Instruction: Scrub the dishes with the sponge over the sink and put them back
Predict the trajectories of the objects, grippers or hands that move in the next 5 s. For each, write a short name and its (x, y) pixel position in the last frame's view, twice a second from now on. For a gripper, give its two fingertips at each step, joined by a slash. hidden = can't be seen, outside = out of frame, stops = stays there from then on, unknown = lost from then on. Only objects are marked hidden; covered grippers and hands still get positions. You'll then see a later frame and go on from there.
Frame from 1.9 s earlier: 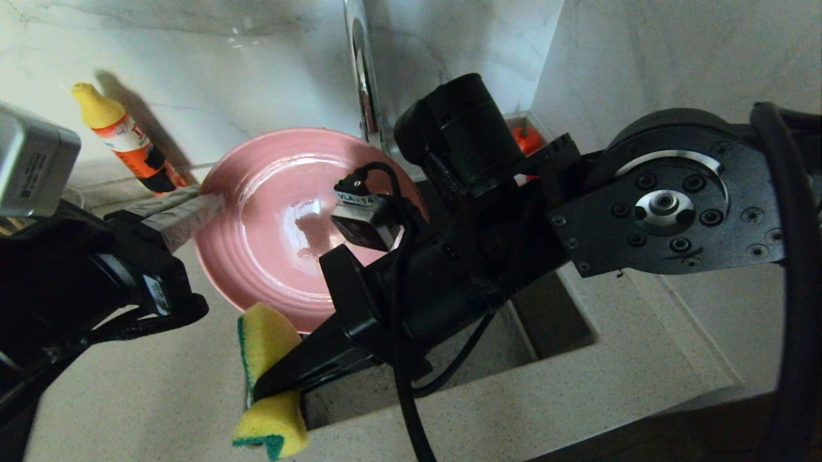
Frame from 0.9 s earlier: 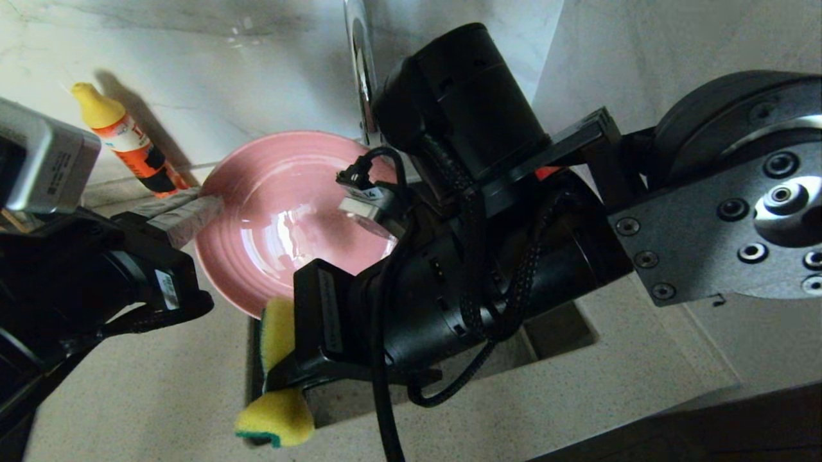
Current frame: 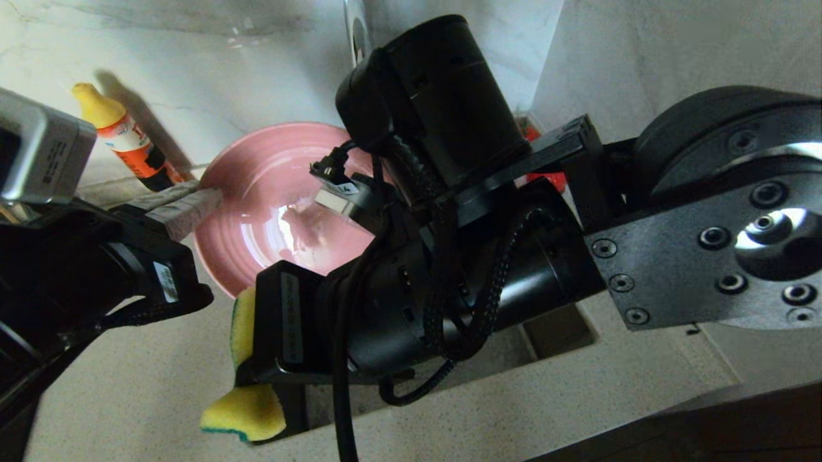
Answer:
pink plate: (302, 218) (299, 217) (294, 214) (293, 216) (292, 217) (295, 223) (307, 238) (320, 270) (324, 273) (304, 273) (309, 251)
yellow and green sponge: (250, 367) (238, 376) (262, 355) (290, 324) (319, 292) (339, 265) (341, 246) (345, 249) (316, 281) (312, 313) (325, 315)
robot's left gripper: (209, 175)/(210, 176) (205, 174)/(207, 175) (196, 168)/(197, 168) (190, 166)/(191, 166) (186, 166)/(188, 167) (190, 174)/(191, 175) (206, 188)/(208, 188) (234, 216)/(236, 217) (239, 216)/(241, 216) (227, 189)/(228, 190) (222, 180)/(224, 180)
robot's right gripper: (212, 344)/(215, 344) (199, 355)/(202, 355) (228, 335)/(231, 335) (261, 302)/(263, 302) (296, 265)/(298, 266) (318, 231)/(320, 232) (320, 215)/(322, 216) (320, 216)/(322, 217) (290, 250)/(292, 250) (279, 293)/(281, 294) (294, 298)/(296, 299)

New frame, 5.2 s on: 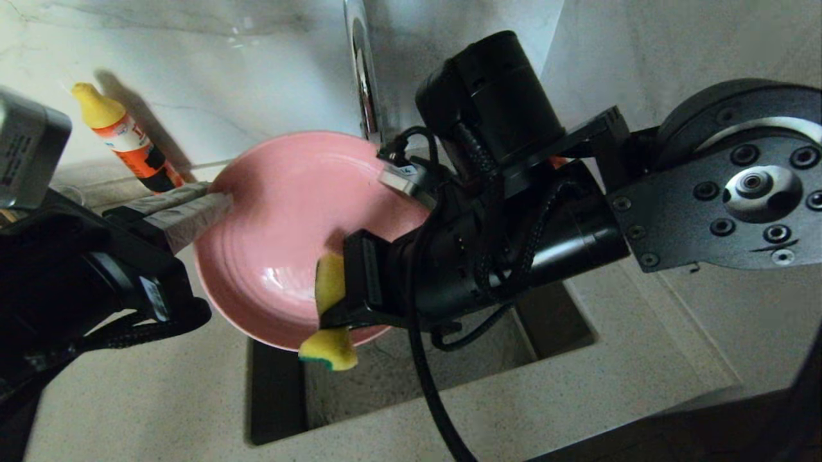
pink plate: (313, 240) (306, 260) (299, 277) (302, 279) (305, 281) (306, 280) (303, 275) (300, 273) (299, 287) (321, 323) (335, 312)
yellow and green sponge: (331, 313) (353, 282) (370, 254) (351, 278) (328, 311) (322, 332) (338, 337) (368, 321) (403, 277) (512, 206) (595, 197)
robot's left gripper: (220, 178)/(221, 179) (218, 186)/(220, 187) (211, 208)/(212, 209) (218, 210)/(219, 211) (219, 211)/(221, 211) (217, 205)/(218, 206) (214, 201)/(216, 202) (208, 197)/(209, 198) (210, 218)/(212, 218) (237, 271)/(239, 271) (266, 278)/(267, 279)
robot's right gripper: (307, 286)/(309, 286) (337, 249)/(339, 249) (351, 220)/(353, 220) (315, 237)/(317, 237) (287, 272)/(289, 273) (289, 313)/(291, 313) (310, 314)/(312, 314) (340, 299)/(342, 299) (376, 248)/(378, 248) (501, 158)/(502, 159) (647, 134)/(647, 136)

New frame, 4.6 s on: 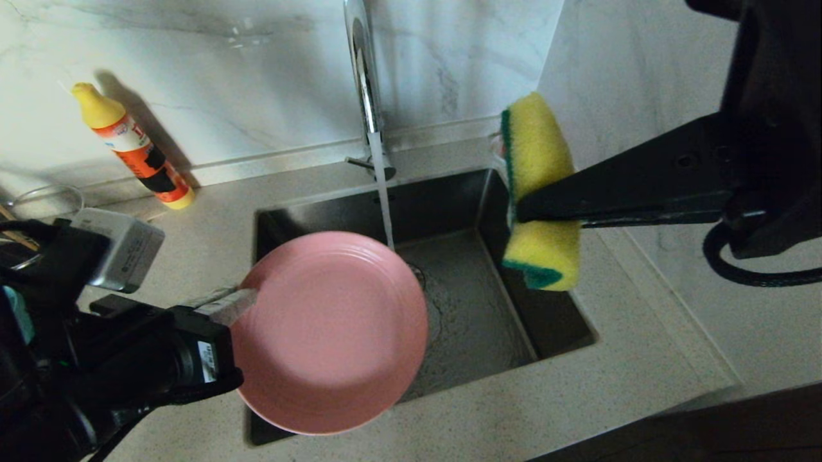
pink plate: (327, 332) (337, 306) (348, 281) (360, 262) (368, 267) (371, 276) (327, 266) (265, 252) (229, 209) (210, 179) (212, 194)
yellow and green sponge: (539, 194) (608, 197) (657, 211) (649, 247) (646, 253) (645, 255) (648, 269) (649, 283) (642, 286) (628, 283) (619, 285)
robot's left gripper: (246, 277)/(248, 277) (268, 273)/(269, 273) (276, 253)/(277, 252) (293, 237)/(294, 237) (305, 240)/(306, 240) (311, 251)/(312, 251) (261, 235)/(262, 235) (187, 211)/(188, 211) (140, 147)/(141, 148) (107, 103)/(109, 104) (95, 99)/(98, 100)
robot's right gripper: (537, 143)/(538, 145) (660, 135)/(660, 137) (658, 163)/(658, 165) (648, 208)/(649, 209) (635, 209)/(635, 210) (643, 215)/(643, 216) (644, 232)/(645, 233) (647, 247)/(647, 248) (637, 251)/(637, 252) (621, 246)/(621, 247) (614, 249)/(615, 250)

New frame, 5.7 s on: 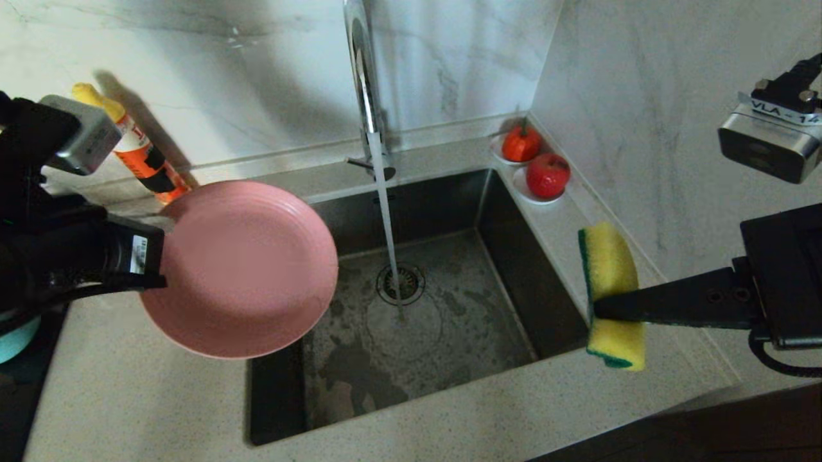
pink plate: (236, 268) (182, 293) (128, 318) (111, 329) (110, 324) (113, 320) stops
yellow and green sponge: (613, 296) (609, 295) (606, 294) (598, 294) (593, 296) (592, 298) (593, 299) (596, 303) (602, 311) (599, 307) (596, 302)
robot's left gripper: (159, 205)/(160, 206) (105, 272)/(106, 272) (26, 303)/(27, 303) (1, 324)/(2, 324) (23, 332)/(24, 331) (30, 336)/(31, 336) (34, 339)/(43, 334) outside/(39, 298) outside/(33, 233) (147, 211)/(148, 210) (257, 235)/(258, 234)
robot's right gripper: (605, 263)/(606, 263) (603, 260)/(604, 261) (599, 260)/(600, 261) (591, 261)/(592, 262) (584, 262)/(585, 262) (582, 267)/(583, 267) (584, 267)/(585, 267) (588, 267)/(589, 268) (592, 279)/(593, 279) (596, 276)/(597, 276) (592, 262)/(593, 262)

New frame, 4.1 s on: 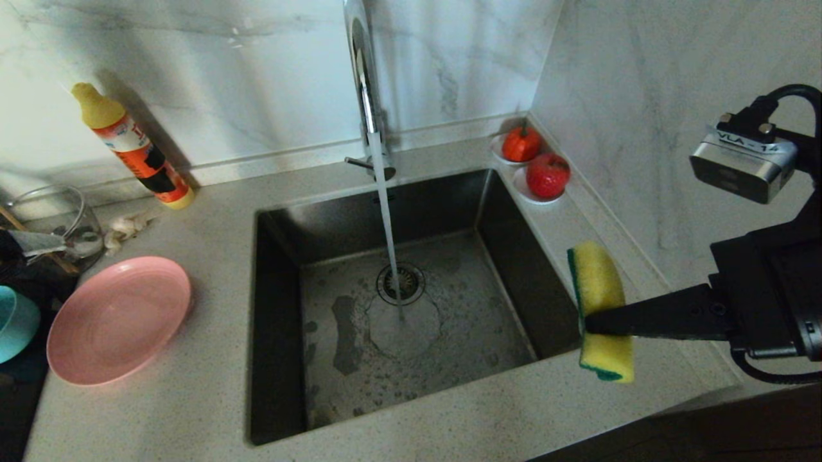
yellow and green sponge: (602, 312) (599, 307) (595, 302) (593, 298) (595, 301) (597, 303) (602, 304) (604, 304) (604, 306) stops
robot's left gripper: (7, 251)/(43, 227) (167, 213)/(168, 212) (266, 235)/(266, 234) (311, 231)/(311, 231) (337, 216)/(338, 215) (342, 193)/(343, 192) (338, 172)/(338, 171) (342, 162)/(343, 161) (346, 160)/(346, 159) (349, 151)/(349, 150) (351, 155)/(351, 155)
robot's right gripper: (593, 280)/(594, 281) (595, 273)/(596, 274) (591, 263)/(592, 263) (582, 267)/(583, 268) (580, 269)/(581, 269) (584, 273)/(585, 274) (593, 272)/(594, 272) (595, 272)/(596, 272) (593, 273)/(594, 274) stops

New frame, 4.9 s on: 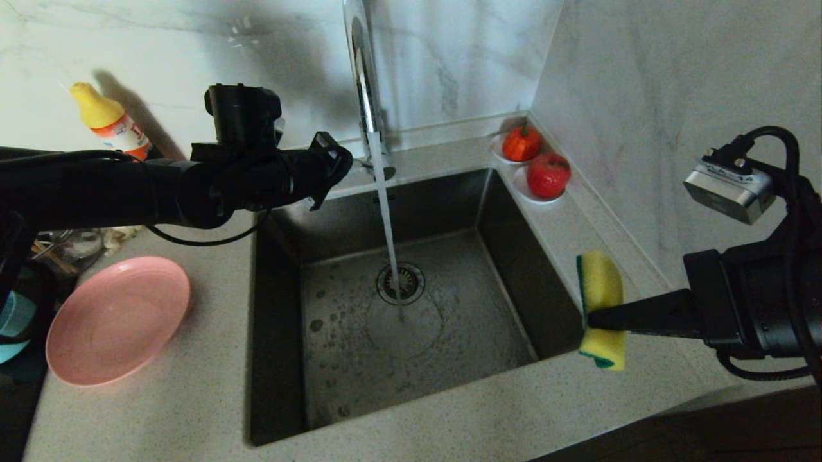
yellow and green sponge: (602, 311) (602, 313) (601, 315) (601, 317) (603, 315) (611, 316) (628, 326) (644, 347) (658, 359) (669, 348) (685, 355)
robot's left gripper: (350, 155)/(351, 155) (352, 153)/(353, 153) (348, 147)/(348, 146) (343, 144)/(344, 143) (329, 129)/(330, 128) (249, 116)/(250, 116) (50, 184)/(52, 184) outside outside outside outside
robot's right gripper: (592, 279)/(593, 280) (591, 279)/(592, 280) (590, 285)/(591, 286) (590, 287)/(591, 287) (592, 286)/(593, 287) (599, 286)/(600, 286) (620, 296)/(622, 296) (631, 315)/(632, 316) (647, 330)/(648, 330) (659, 315)/(660, 315) (675, 326)/(676, 326)

